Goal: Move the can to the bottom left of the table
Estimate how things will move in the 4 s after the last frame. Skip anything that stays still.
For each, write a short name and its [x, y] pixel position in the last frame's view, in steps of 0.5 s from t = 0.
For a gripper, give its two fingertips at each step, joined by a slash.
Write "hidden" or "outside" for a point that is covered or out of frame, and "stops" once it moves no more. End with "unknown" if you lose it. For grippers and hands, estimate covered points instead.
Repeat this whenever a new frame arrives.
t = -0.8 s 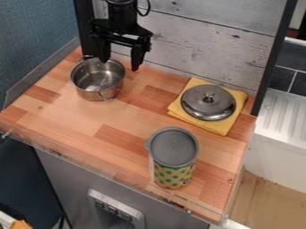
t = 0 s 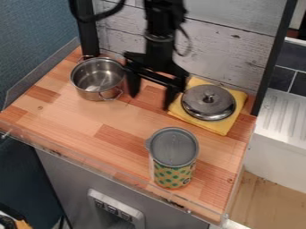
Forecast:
green and yellow can with gray lid: [173, 158] [173, 158] [173, 158] [145, 151] [106, 140] [97, 137] [100, 138] [103, 139] [81, 123]
black robot gripper: [133, 98]/[165, 110] [177, 138]/[211, 160] [221, 178]/[257, 210] [176, 157]/[209, 180] [129, 126]/[157, 143] [117, 128]/[143, 146] [123, 145]/[150, 165] [128, 162]/[157, 184] [102, 138]/[130, 153]

